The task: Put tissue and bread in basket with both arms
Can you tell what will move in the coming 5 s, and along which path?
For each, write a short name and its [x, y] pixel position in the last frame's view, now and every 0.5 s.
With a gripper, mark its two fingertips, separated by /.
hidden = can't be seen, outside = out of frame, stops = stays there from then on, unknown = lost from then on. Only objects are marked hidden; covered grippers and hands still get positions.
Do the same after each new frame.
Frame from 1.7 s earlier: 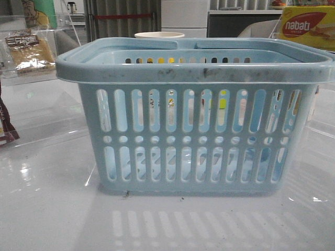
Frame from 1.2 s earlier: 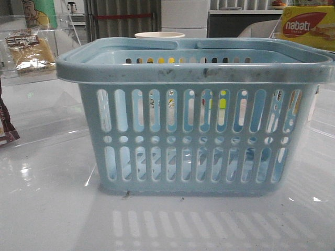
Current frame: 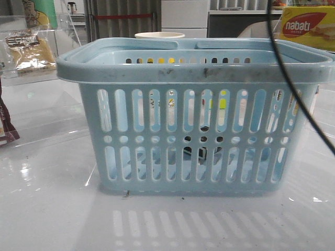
bread in clear wrapper: [30, 53] [30, 53] [30, 53] [30, 53] [30, 53] [31, 54] [25, 22] hidden hidden [184, 53] [165, 100]
left gripper: outside outside outside outside outside [29, 55]/[13, 54] outside outside outside [172, 53]/[159, 54] outside

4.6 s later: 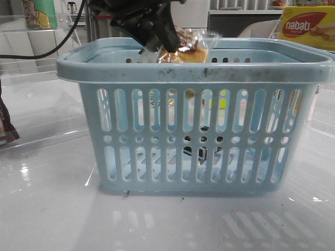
bread in clear wrapper: [183, 60] [160, 110] [155, 122] stops

